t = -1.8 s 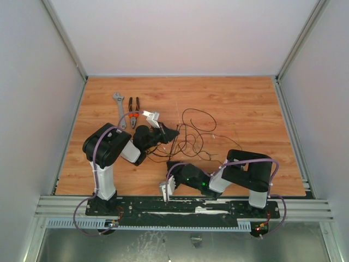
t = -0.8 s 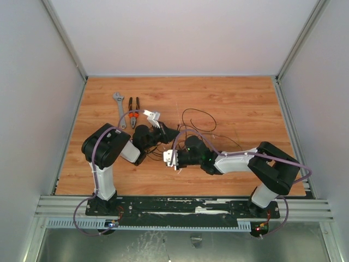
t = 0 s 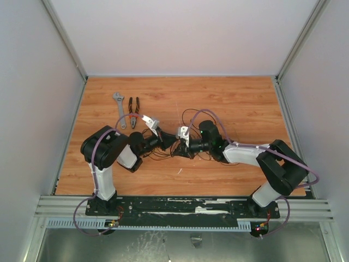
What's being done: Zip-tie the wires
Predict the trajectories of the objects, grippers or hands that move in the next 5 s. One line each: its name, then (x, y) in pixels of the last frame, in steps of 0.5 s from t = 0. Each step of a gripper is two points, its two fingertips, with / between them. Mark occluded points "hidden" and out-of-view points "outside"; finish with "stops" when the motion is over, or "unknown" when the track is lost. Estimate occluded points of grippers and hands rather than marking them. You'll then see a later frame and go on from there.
right gripper: (173, 153)/(173, 155) (175, 152)/(175, 154) (177, 153)/(177, 154) (179, 152)/(179, 153) (181, 144)/(181, 146) (181, 140)/(181, 142) stops

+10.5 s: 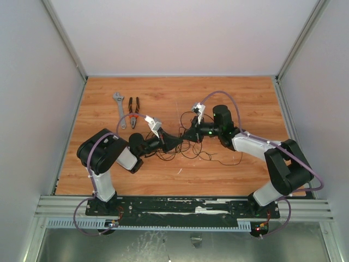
right gripper: (181, 136)/(181, 139) (189, 138)/(186, 144) (187, 137)/(185, 144) (185, 137)/(184, 142) (184, 138)/(183, 141) stops

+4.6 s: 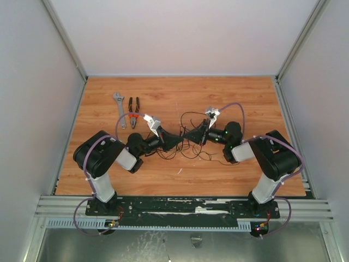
left gripper: (184, 138)/(184, 140) (183, 137)/(183, 139) (182, 135)/(183, 137) (183, 134)/(183, 136) (184, 133)/(184, 135) (184, 133)/(184, 134) (184, 132)/(184, 134) (184, 132)/(184, 134) (183, 131)/(183, 133) (183, 130)/(183, 131) (182, 129)/(182, 130)
right gripper: (183, 135)/(183, 137) (185, 138)/(185, 140) (188, 143)/(188, 146) (187, 145)/(187, 147) (185, 146)/(186, 148) (184, 146)/(185, 148) (184, 144)/(185, 146) stops

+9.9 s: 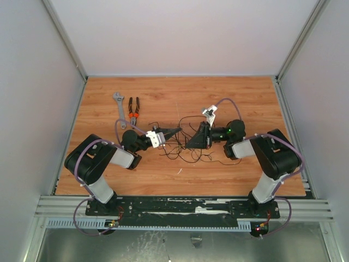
right gripper: (185, 146)/(185, 148) (185, 143)/(186, 145) (186, 142)/(186, 144) (186, 141)/(186, 144) stops

